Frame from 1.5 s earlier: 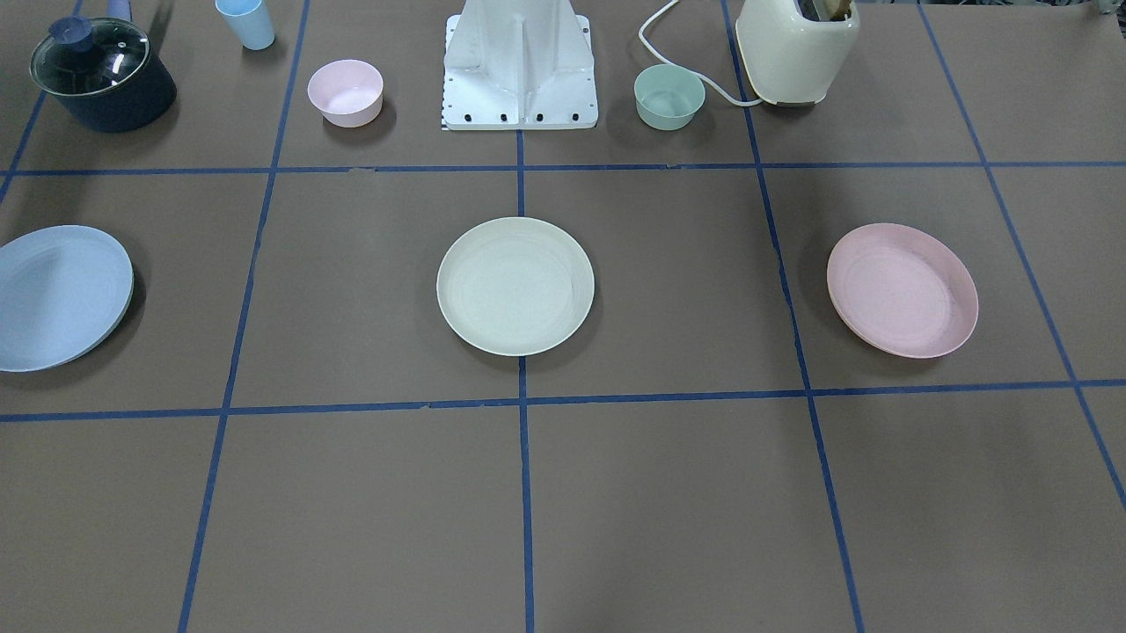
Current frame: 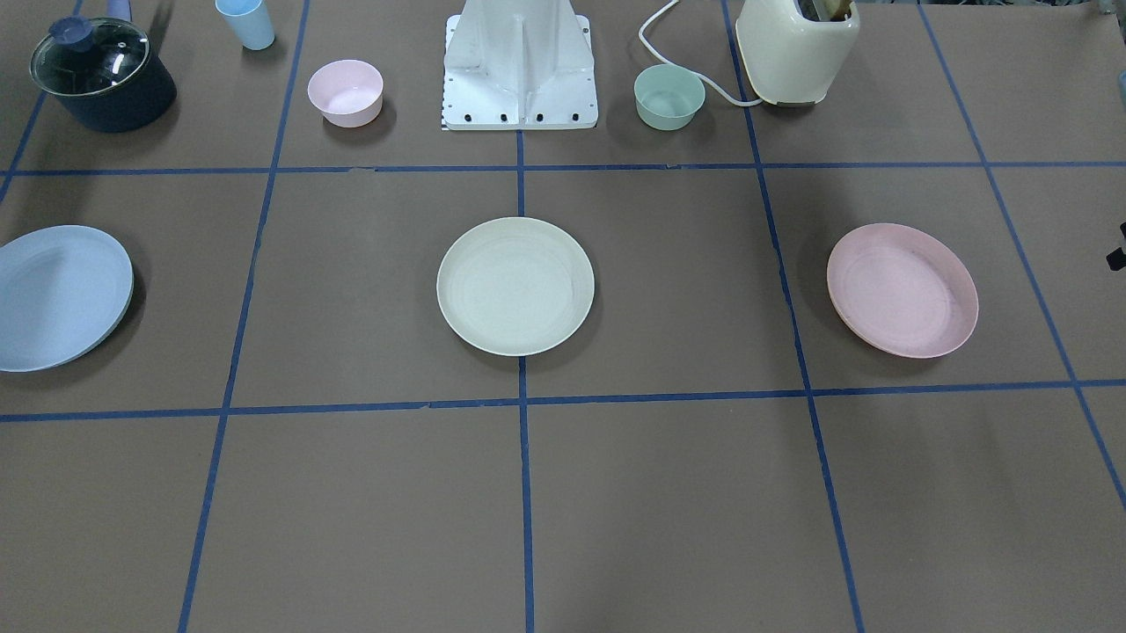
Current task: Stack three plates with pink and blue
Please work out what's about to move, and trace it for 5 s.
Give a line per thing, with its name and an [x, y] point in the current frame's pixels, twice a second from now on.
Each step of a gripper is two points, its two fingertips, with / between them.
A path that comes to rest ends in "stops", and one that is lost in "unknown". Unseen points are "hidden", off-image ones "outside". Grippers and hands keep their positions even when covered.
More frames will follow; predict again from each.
pink plate: [903, 290] [903, 290] [903, 290] [902, 290] [898, 288] [894, 286] [879, 283] [853, 280] [826, 277] [733, 263] [653, 257]
robot's left gripper: outside/[1110, 265] [1089, 275]/[1035, 270] [1020, 277]/[973, 278] [974, 280]/[932, 280] [950, 282]/[937, 282] [949, 281]/[942, 281] [947, 266]/[942, 266] [949, 250]/[946, 250] [908, 248]/[905, 248] [797, 233]/[794, 234] [717, 221]/[715, 221]

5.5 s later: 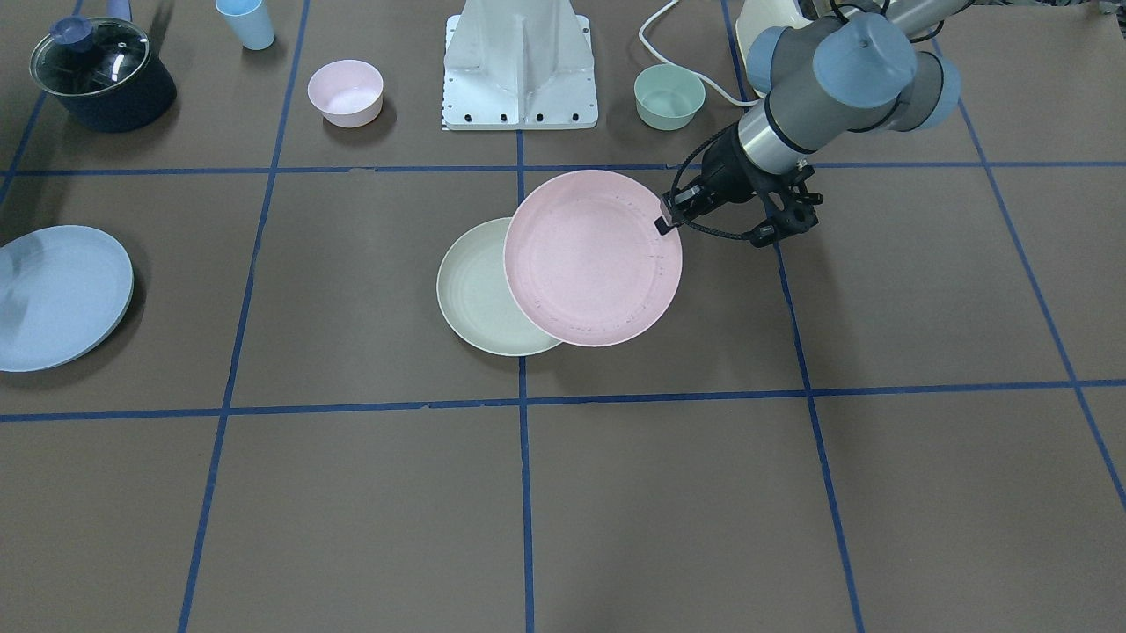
pink plate: [593, 257] [567, 256] [542, 255] [522, 258] [518, 270] [515, 279] stops
light blue plate: [49, 297] [59, 289] [68, 281] [75, 274] [71, 272] [82, 270] [122, 269] [171, 267] [285, 261] [398, 255] [474, 256]
robot's left gripper: [663, 228]/[660, 229] [648, 232]/[645, 233] [618, 228]/[615, 228] [586, 227]/[583, 228] [582, 230]/[580, 231] [590, 235]/[570, 242] [636, 243]/[590, 258] [709, 253]/[660, 264] [772, 259]/[721, 268] [809, 269]/[756, 278] [815, 272]/[762, 282]
robot's right gripper: outside outside outside outside outside outside outside [80, 253]/[77, 254] [240, 249]/[237, 249] [354, 244]/[351, 244] [402, 244]/[399, 245]

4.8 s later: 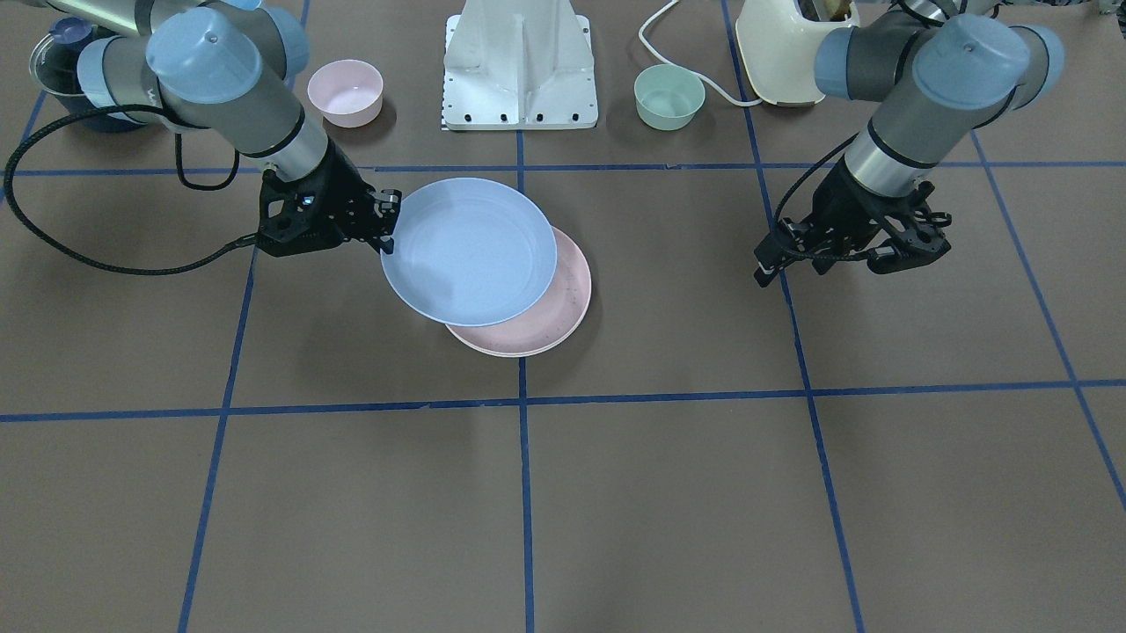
light blue plate: [468, 251] [485, 264] [502, 276] [510, 281] stops
robot's left gripper: [814, 271]/[761, 281] [815, 273]/[762, 283] [817, 274]/[764, 285] [821, 275]/[768, 286] [885, 282]/[827, 289] [1050, 284]/[978, 279] outside outside outside outside outside
robot's right gripper: [387, 242]/[384, 242] [415, 251]/[412, 251] [424, 257]/[421, 257] [446, 251]/[403, 256] [358, 282]/[290, 283] [148, 293]/[62, 301] outside outside outside outside outside

